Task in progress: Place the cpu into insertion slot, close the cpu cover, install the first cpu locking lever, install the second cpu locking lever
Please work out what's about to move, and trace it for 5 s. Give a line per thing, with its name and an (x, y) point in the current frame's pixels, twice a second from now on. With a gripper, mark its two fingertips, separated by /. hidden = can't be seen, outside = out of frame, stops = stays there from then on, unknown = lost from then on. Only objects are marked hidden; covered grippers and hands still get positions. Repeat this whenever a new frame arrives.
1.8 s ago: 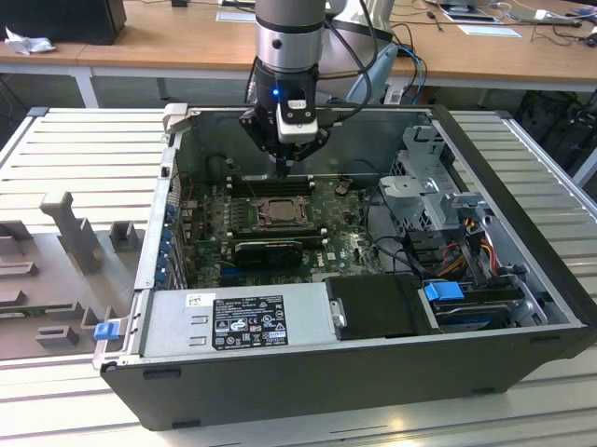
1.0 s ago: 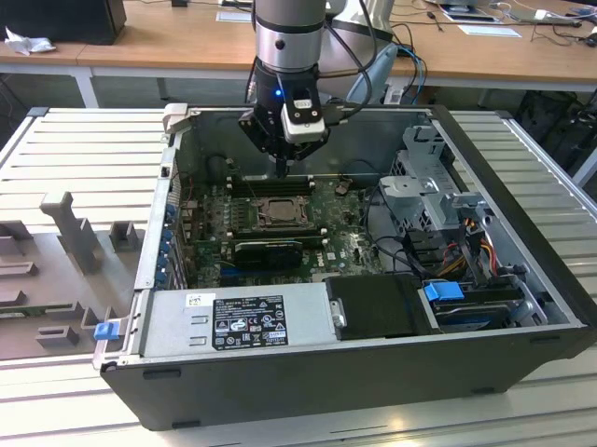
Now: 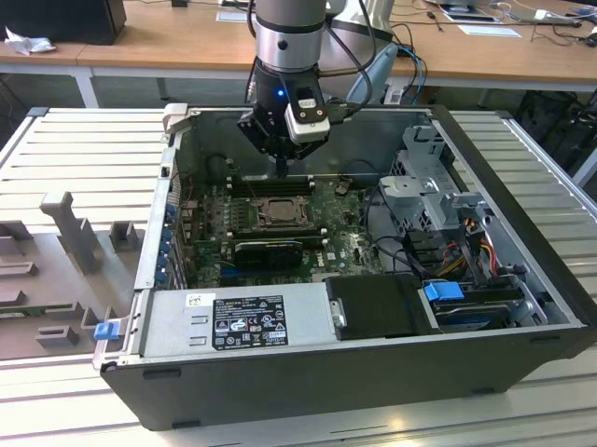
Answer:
gripper: (282, 176)/(281, 176) (282, 176)/(281, 176) (281, 176)/(281, 176) (281, 176)/(281, 176) (281, 176)/(280, 176) (280, 176)/(279, 176) (275, 176)/(275, 176) (273, 176)/(273, 176) (269, 176)/(268, 176) (257, 177)/(256, 177) (243, 179)/(242, 179)

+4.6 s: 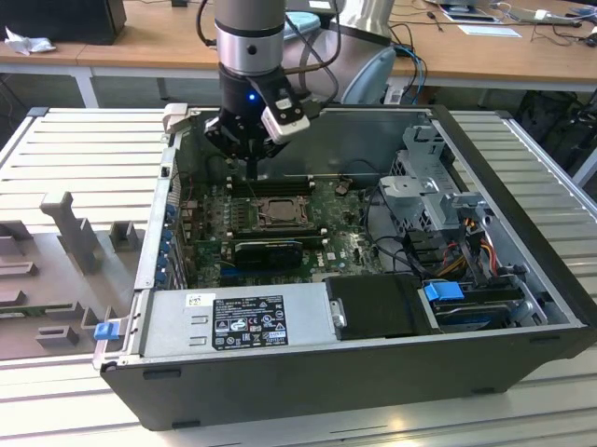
first metal cpu locking lever: (249, 187) (249, 187) (249, 187) (249, 187) (252, 187) (259, 186) (264, 186) (269, 188) (273, 189) stops
gripper: (254, 177)/(254, 177) (241, 179)/(240, 179) (235, 181)/(235, 181) (234, 179)/(234, 179) (239, 174)/(238, 174) (255, 176)/(255, 176) (267, 179)/(267, 179) (271, 181)/(270, 181) (275, 183)/(275, 183) (277, 185)/(277, 185) (279, 186)/(279, 186)

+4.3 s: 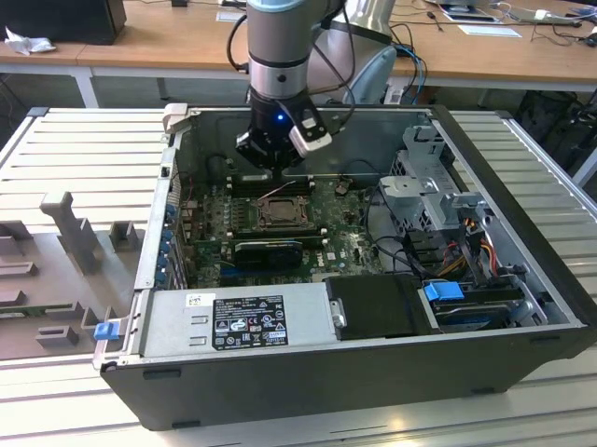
gripper: (276, 184)/(276, 184) (278, 185)/(278, 185) (282, 186)/(282, 186) (285, 187)/(284, 187) (288, 188)/(287, 188) (289, 189)/(288, 189) (289, 192)/(289, 192) stops

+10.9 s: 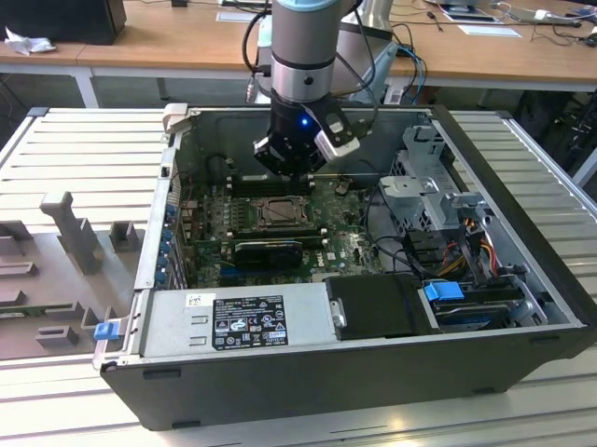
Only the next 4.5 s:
gripper: (293, 190)/(293, 190) (294, 198)/(294, 198) (295, 208)/(295, 208) (294, 214)/(293, 214) (290, 214)/(289, 214) (282, 216)/(282, 216) (278, 217)/(278, 217) (277, 221)/(277, 221) (272, 222)/(271, 222) (266, 223)/(265, 223)

